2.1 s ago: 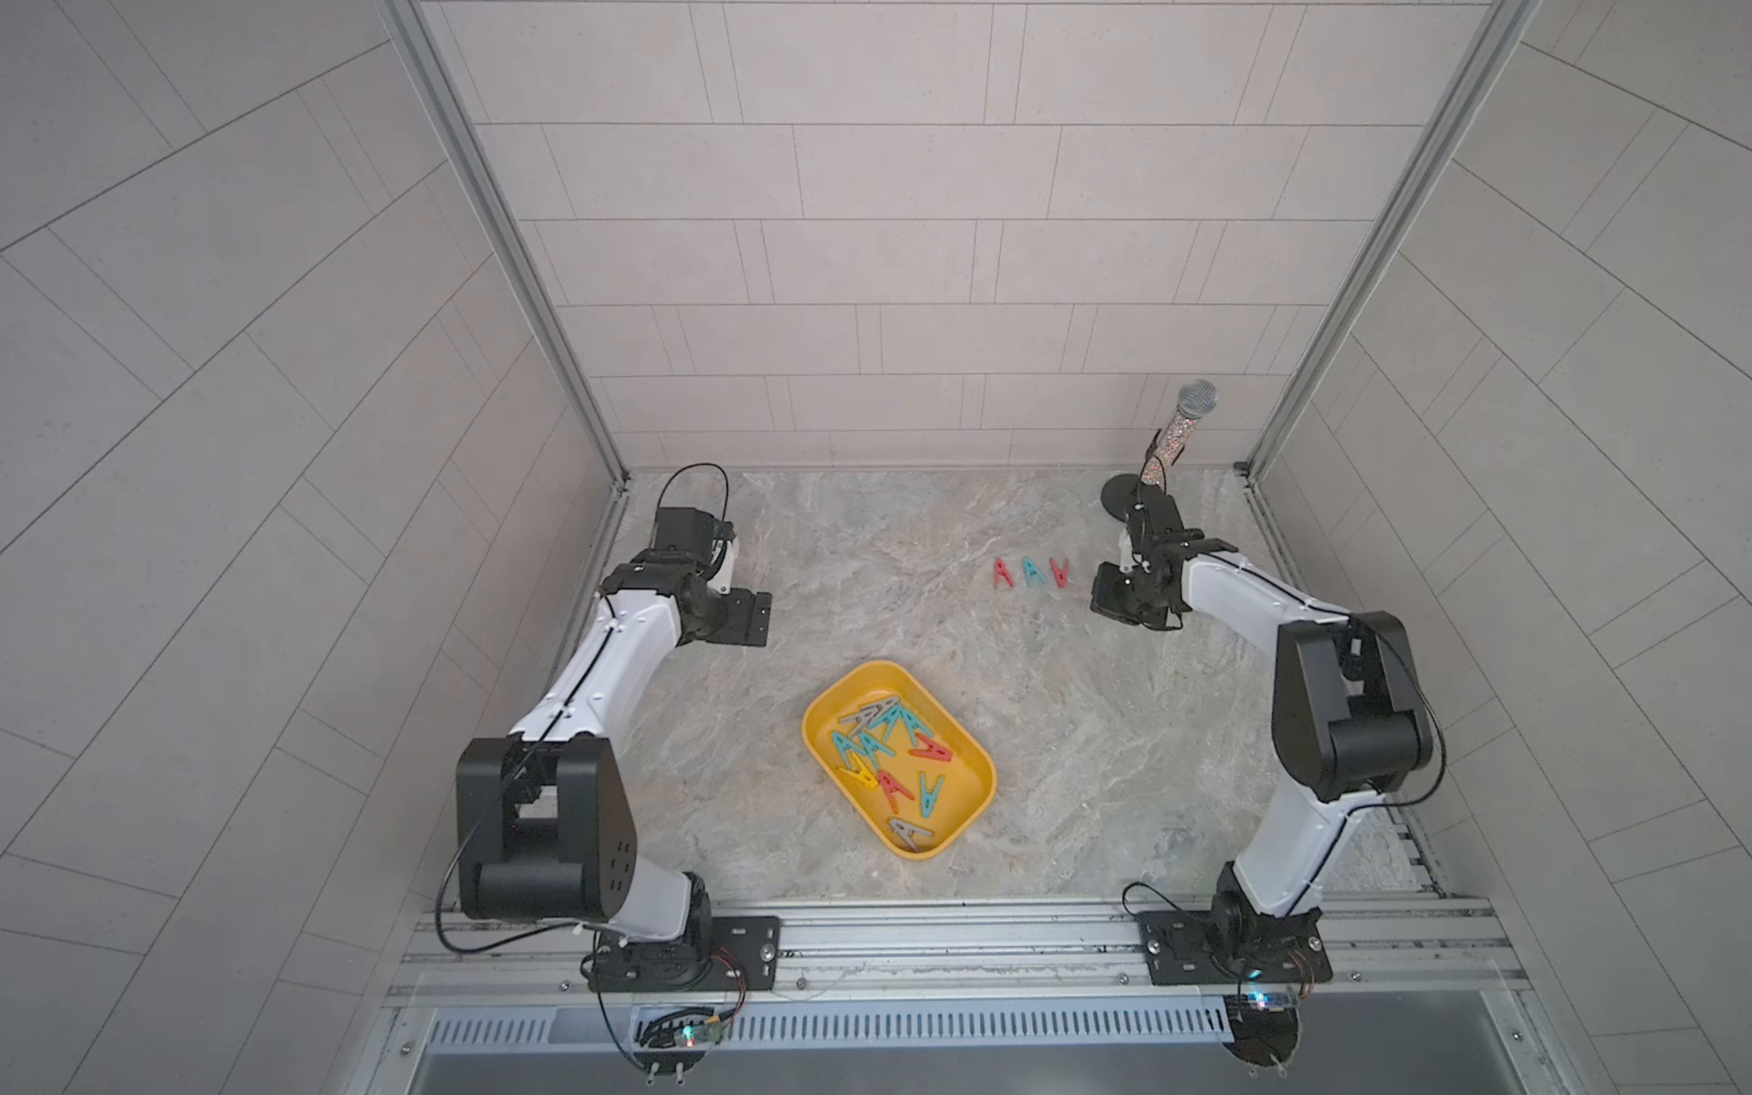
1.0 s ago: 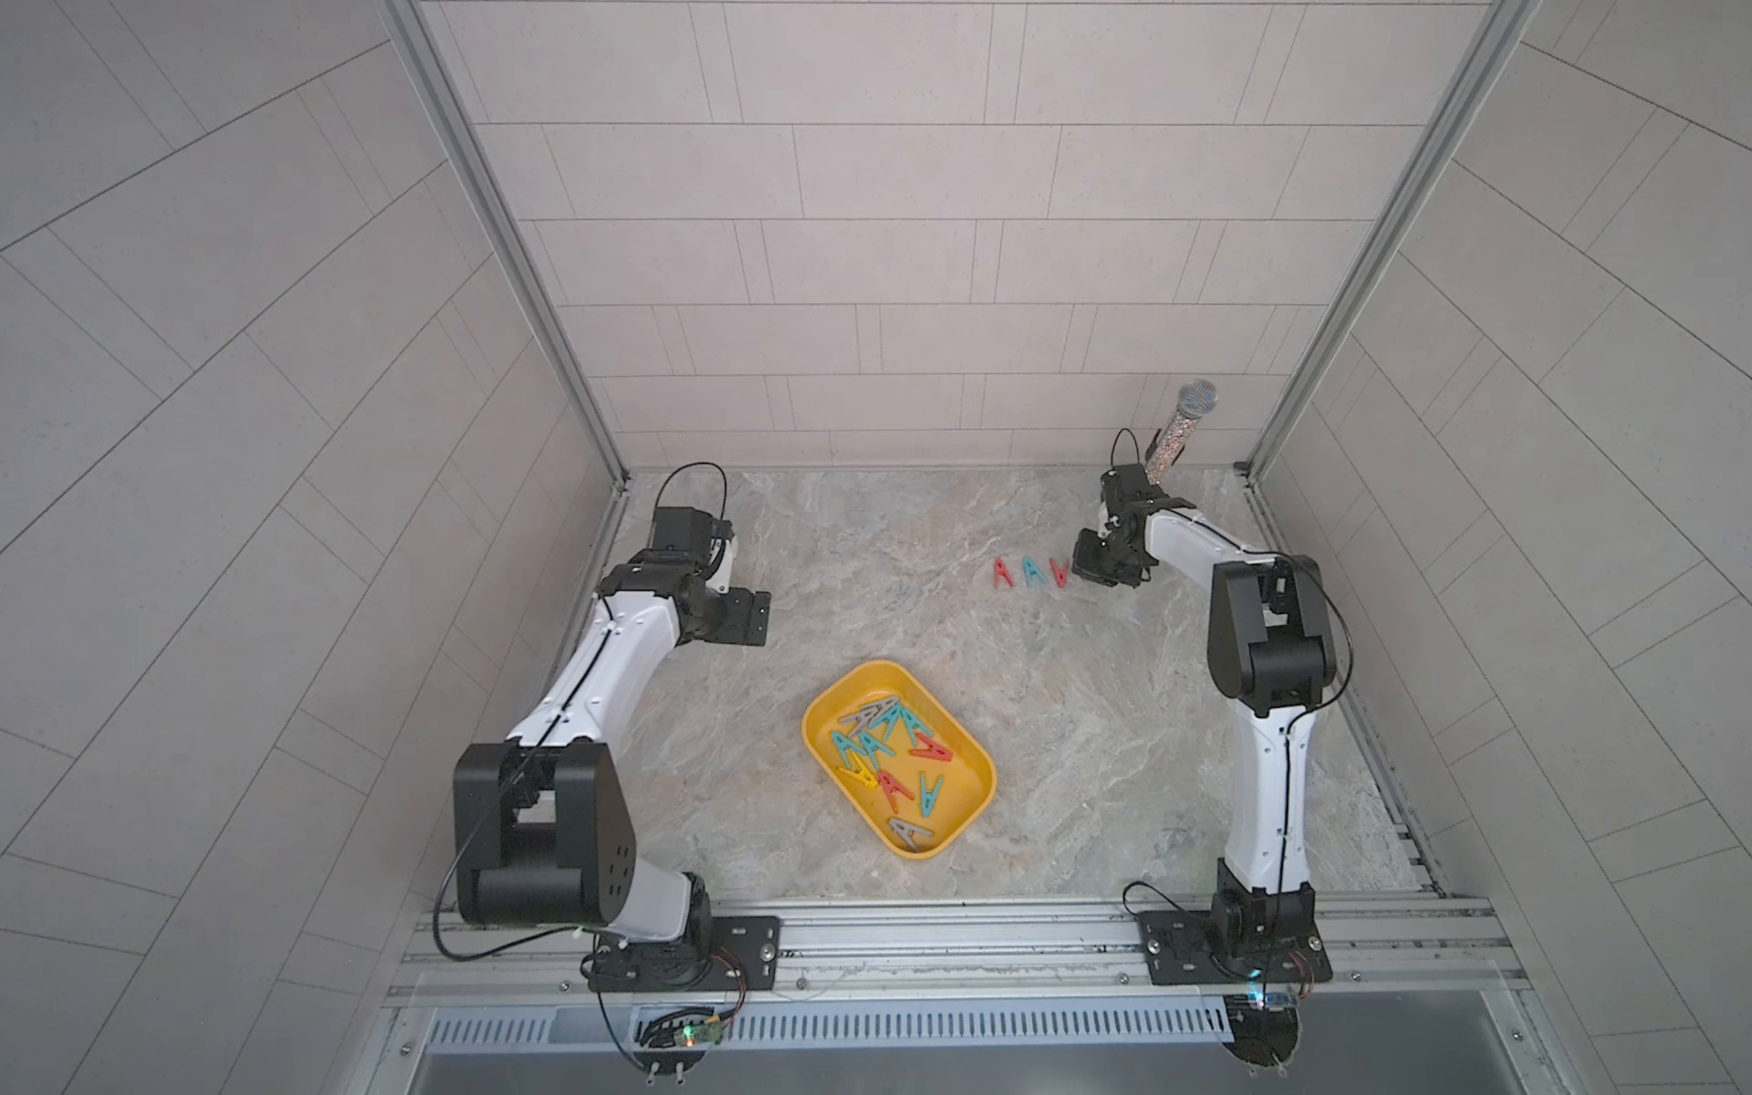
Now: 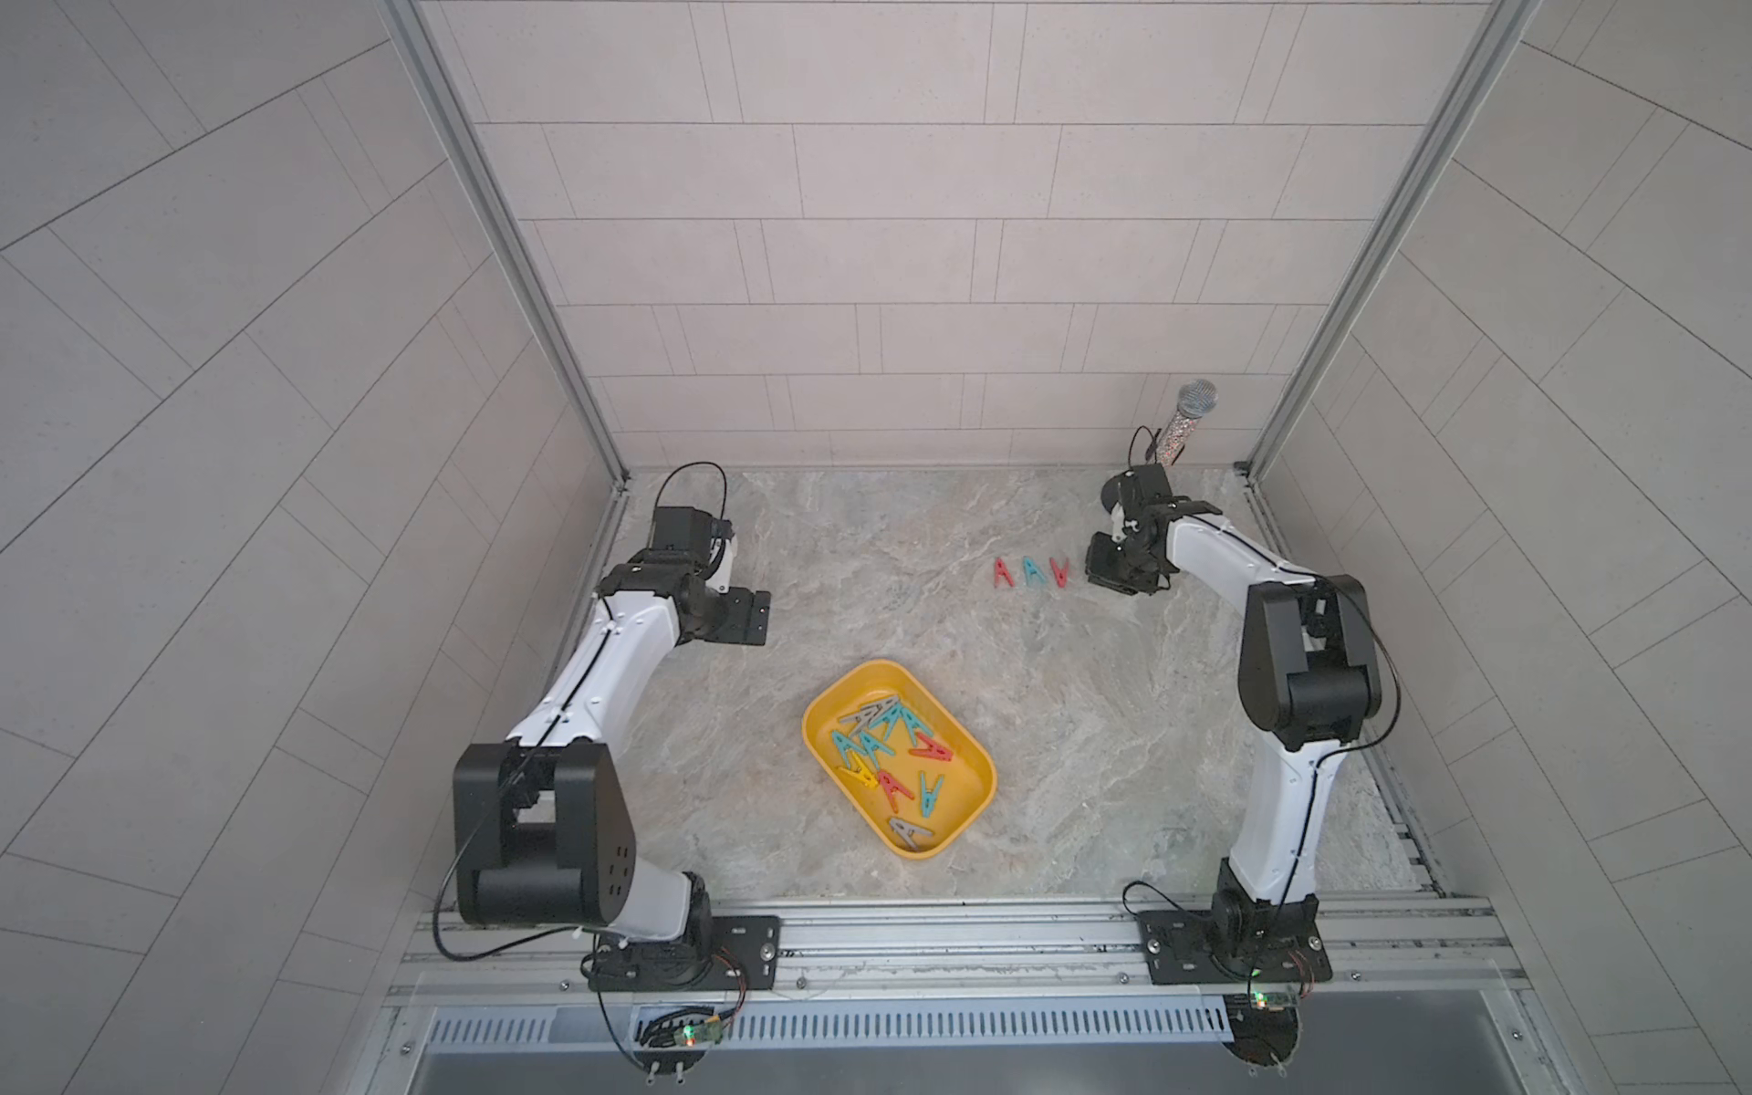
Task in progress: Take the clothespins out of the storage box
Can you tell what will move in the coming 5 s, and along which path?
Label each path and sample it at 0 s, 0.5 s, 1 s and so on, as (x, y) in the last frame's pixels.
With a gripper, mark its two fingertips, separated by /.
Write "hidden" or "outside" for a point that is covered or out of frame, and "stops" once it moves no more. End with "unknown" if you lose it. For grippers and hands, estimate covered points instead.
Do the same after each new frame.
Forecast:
right gripper: (1092, 578)/(1098, 558) (1081, 597)/(1087, 578) (1027, 663)/(1020, 644) (970, 734)/(958, 717) (939, 783)/(924, 769) (933, 800)/(917, 786) (930, 800)/(917, 788) (928, 799)/(920, 791) (928, 797)/(920, 788) (928, 777)/(920, 766) (1001, 704)/(997, 692)

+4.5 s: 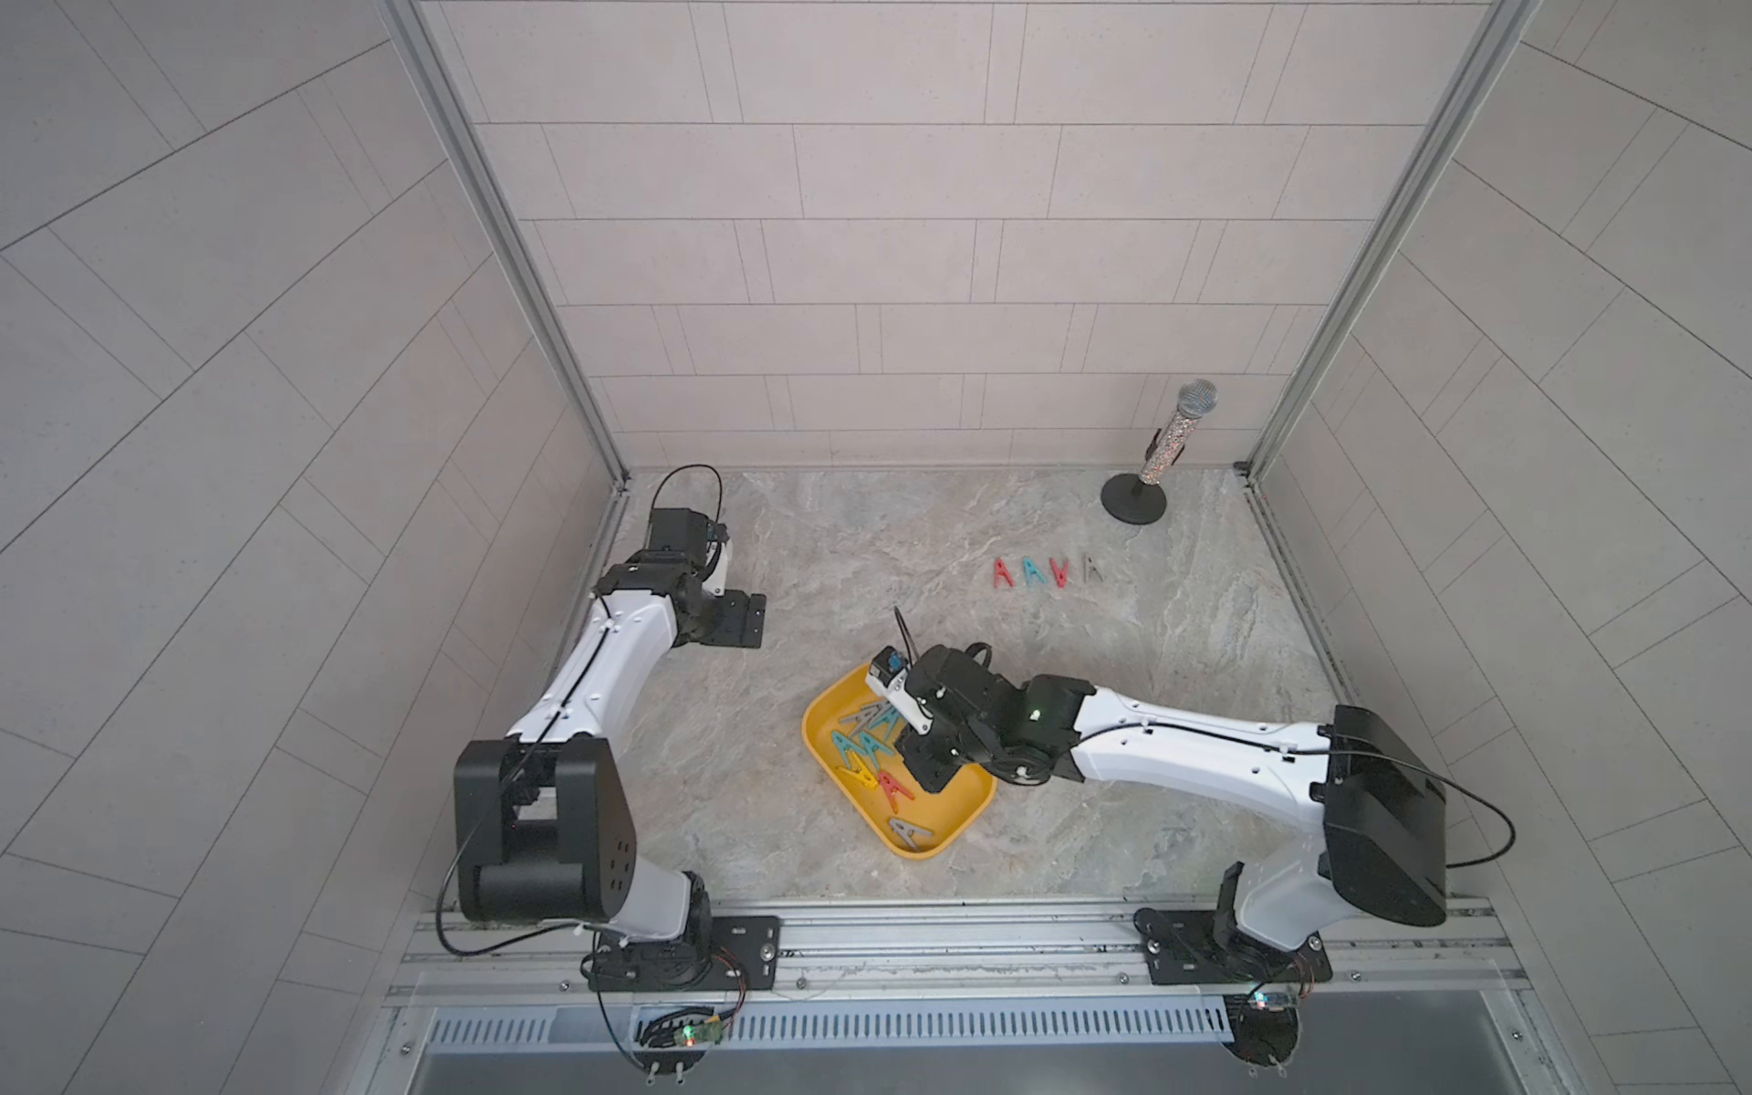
teal clothespin: hidden hidden hidden (1128, 619) (1128, 587) (1128, 581) (1128, 578) (1128, 578) (1128, 578) hidden (1128, 578)
right gripper: (928, 777)/(920, 766) (1001, 704)/(997, 692) (1076, 642)/(1076, 630) (1122, 614)/(1122, 603) (1119, 582)/(1119, 571) (1118, 578)/(1118, 567) (1117, 575)/(1116, 563) (1117, 575)/(1114, 558) (1100, 579)/(1097, 561) (1060, 618)/(1056, 599) (998, 695)/(986, 676)

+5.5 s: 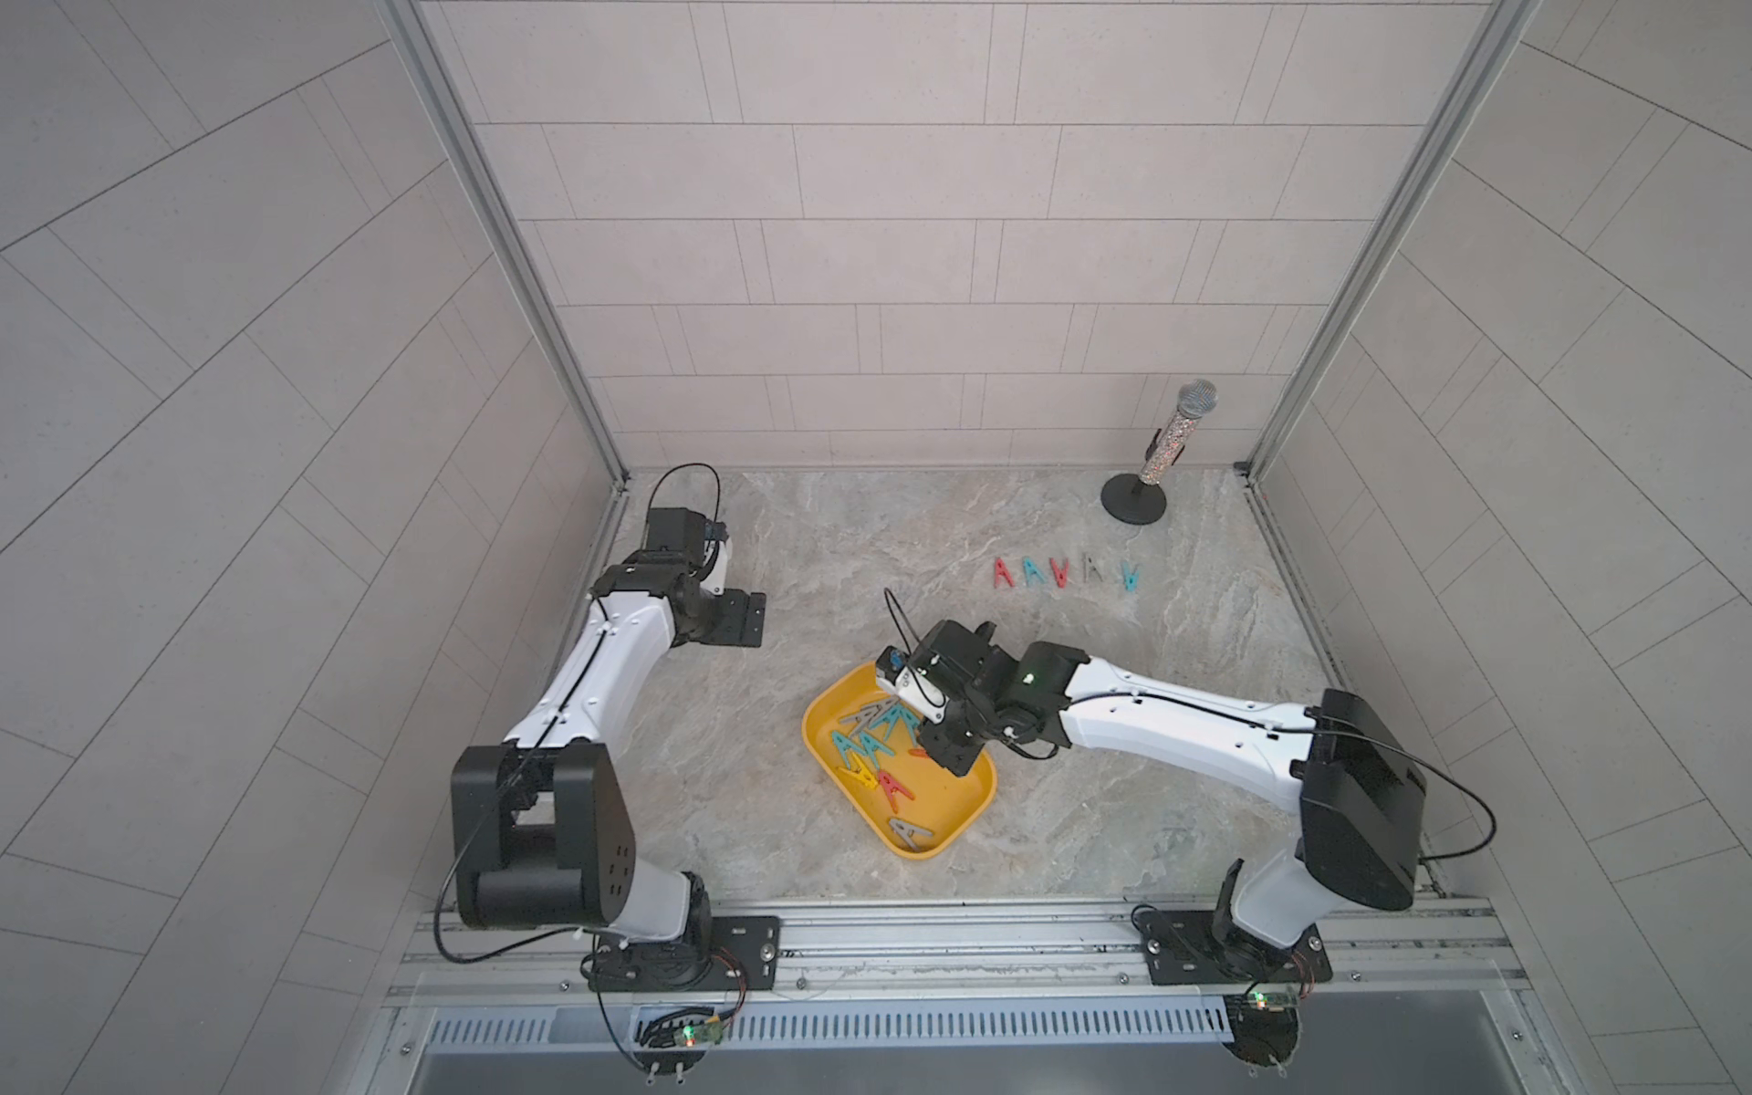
red clothespin: (928, 747) hidden hidden hidden hidden hidden hidden (996, 660) (1007, 639) stops
right gripper: (947, 764)/(931, 750) (936, 766)/(919, 753) (924, 769)/(908, 755) (923, 766)/(912, 756) (923, 766)/(915, 758) (927, 758)/(919, 749) (948, 707)/(942, 696) (994, 660)/(991, 649) (1002, 635)/(1001, 624) (1000, 625)/(998, 614) (997, 624)/(994, 611)

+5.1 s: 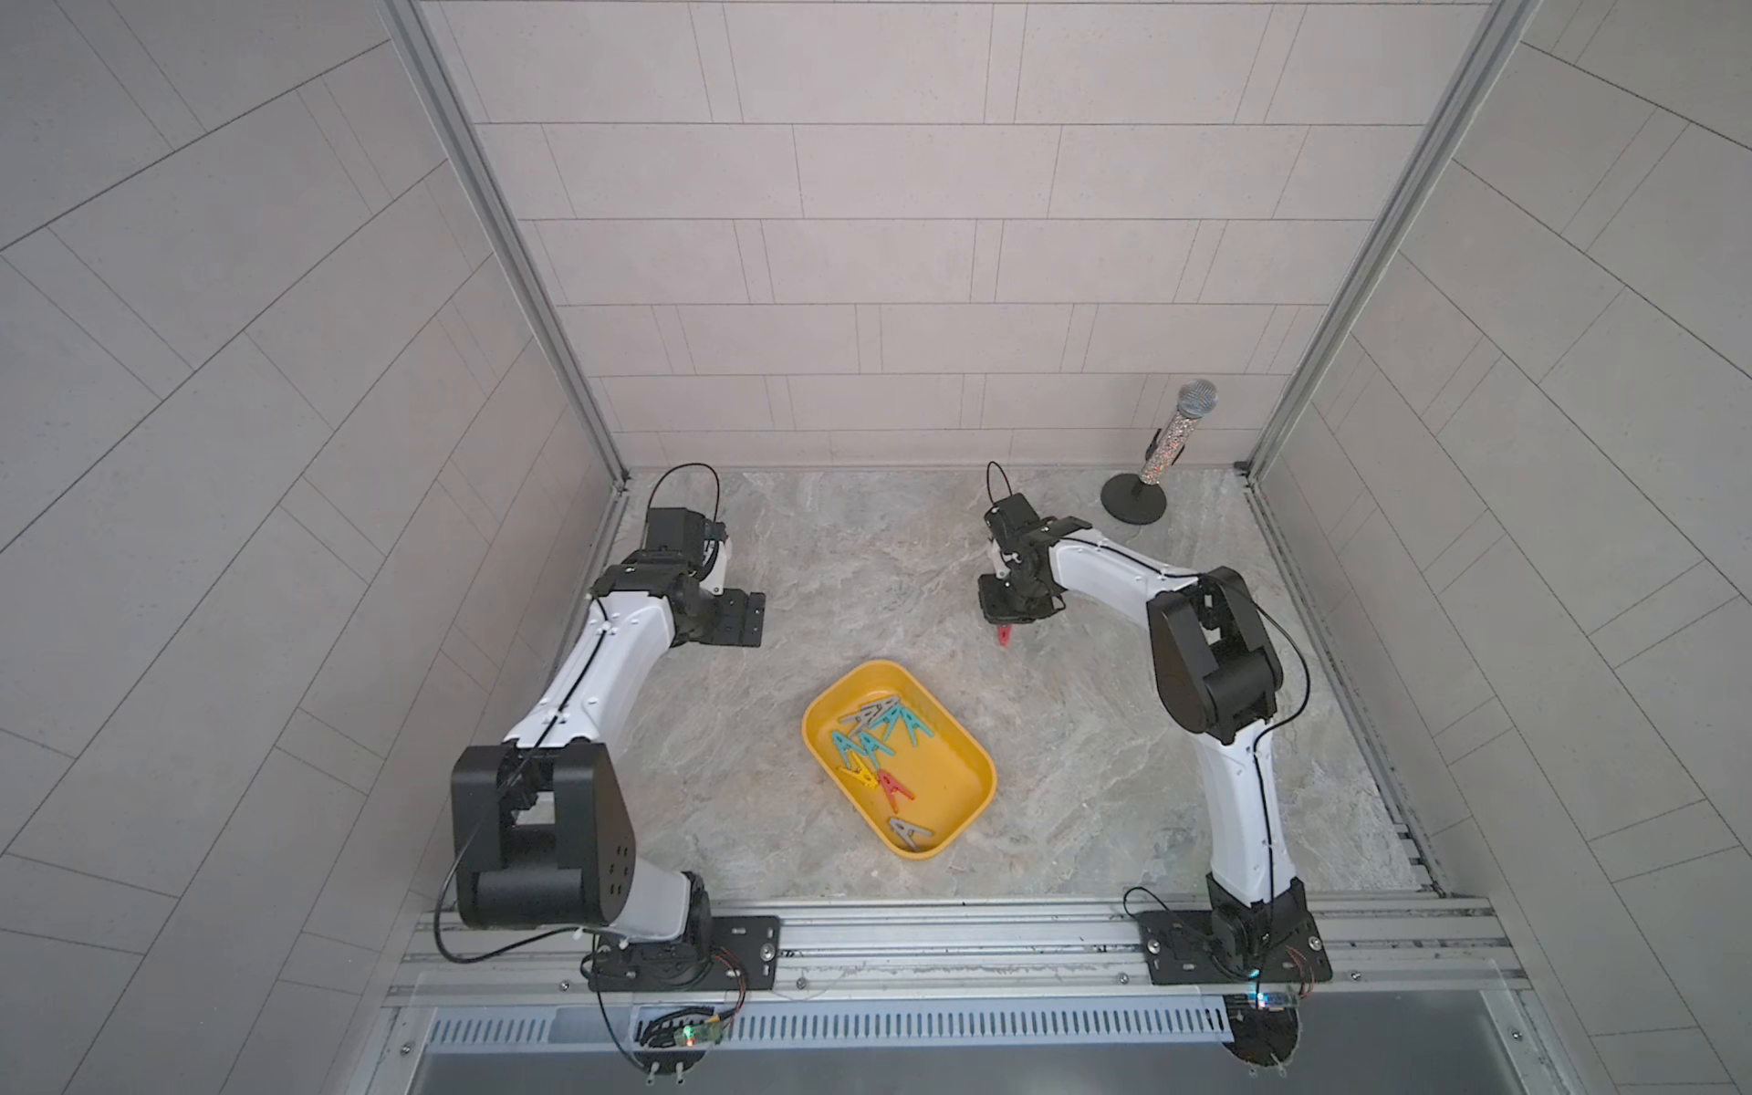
red clothespin: (892, 788) (892, 788) (892, 788) (892, 788) (892, 788) (892, 788) hidden hidden hidden hidden (945, 684)
right gripper: (996, 624)/(994, 610) (994, 619)/(991, 600) (992, 599)/(989, 580) (969, 636)/(962, 617) (937, 720)/(924, 703) (916, 781)/(900, 768) (905, 797)/(890, 784) (904, 790)/(892, 779) (906, 786)/(897, 775) (917, 771)/(908, 760) (942, 725)/(934, 714)

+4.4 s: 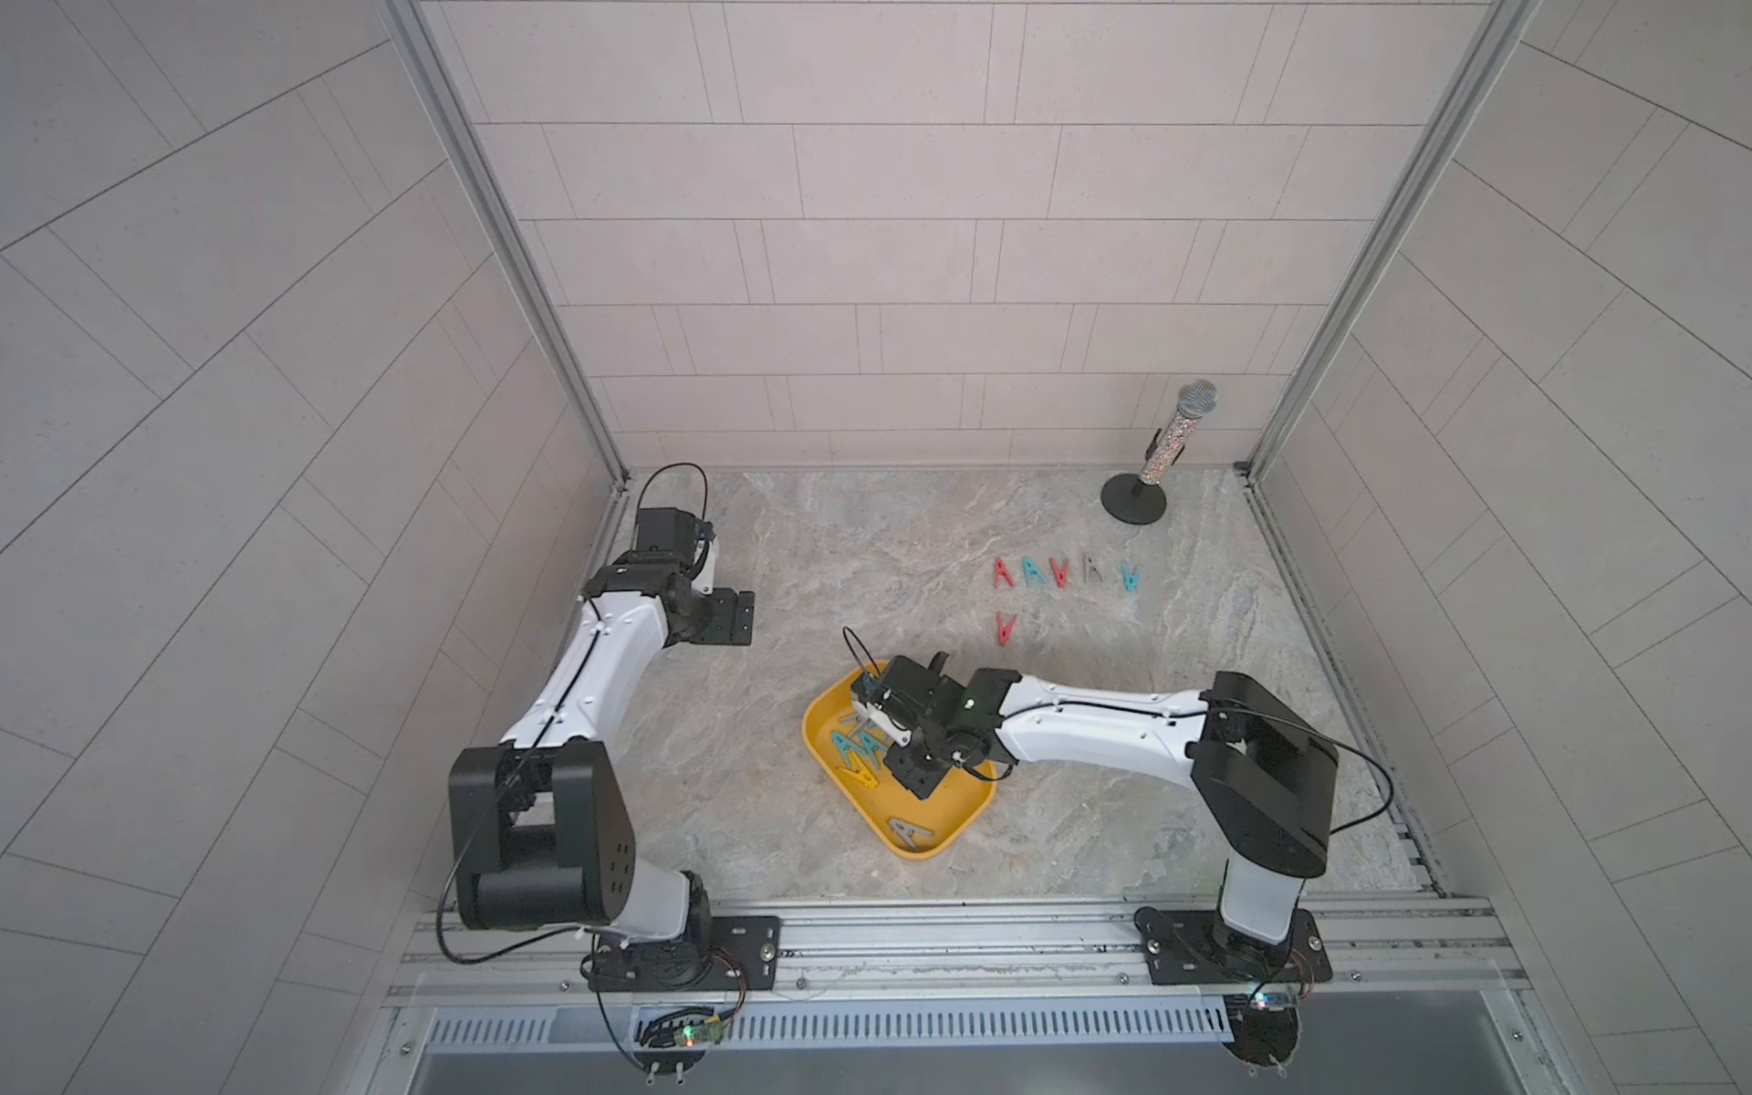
red clothespin: hidden hidden (961, 671) hidden (1060, 632) (1049, 629) (1040, 627) (1038, 627) (1038, 627) (1038, 627) hidden
right gripper: (912, 780)/(903, 769) (937, 734)/(929, 723) (981, 685)/(974, 674) (1036, 652)/(1033, 638) (1054, 634)/(1054, 621) (1043, 630)/(1043, 616) (1034, 627)/(1034, 612) (1033, 623)/(1033, 604) (1038, 606)/(1040, 587) (1028, 618)/(1025, 599) (976, 685)/(966, 668)

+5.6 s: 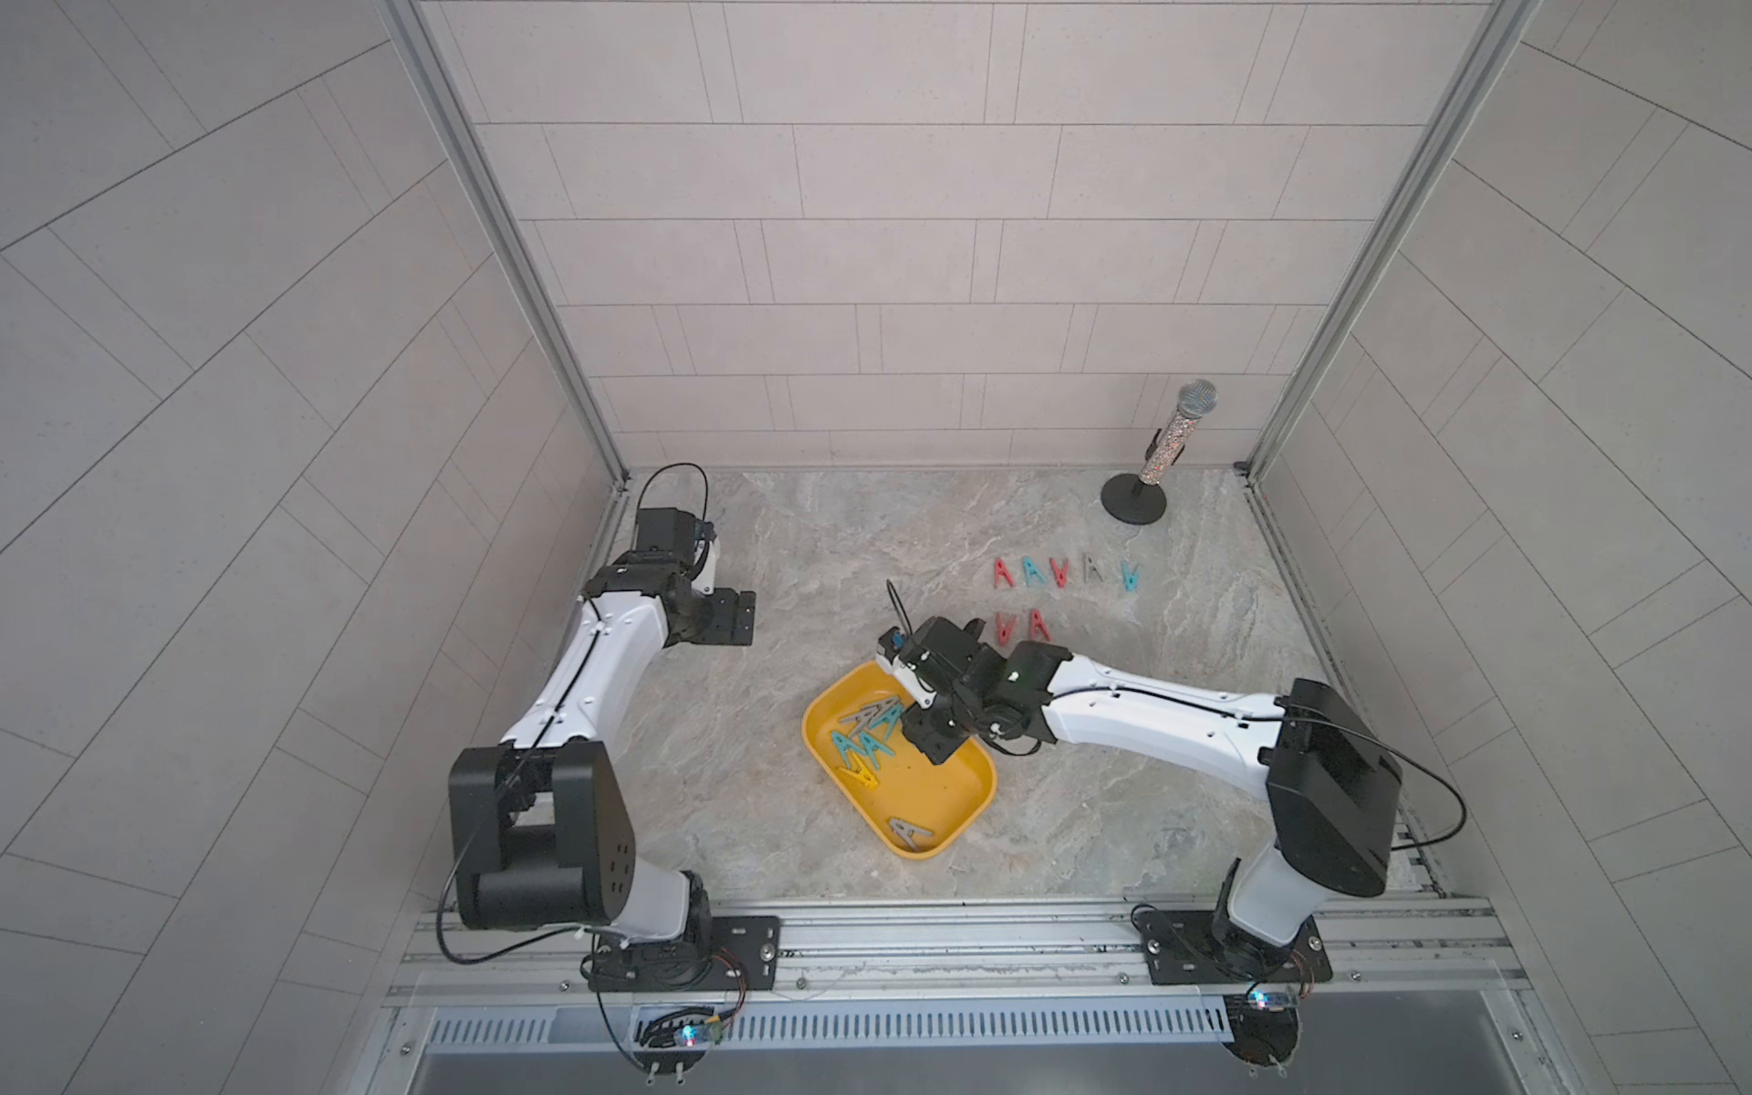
right gripper: (931, 753)/(917, 739) (914, 750)/(901, 734) (911, 745)/(897, 728) (909, 744)/(896, 729) (909, 742)/(901, 731) (909, 742)/(901, 731) (917, 745)/(909, 734) (925, 739)/(916, 729) (958, 698)/(953, 687) (1011, 672)/(1008, 658) (1057, 654)/(1057, 641)

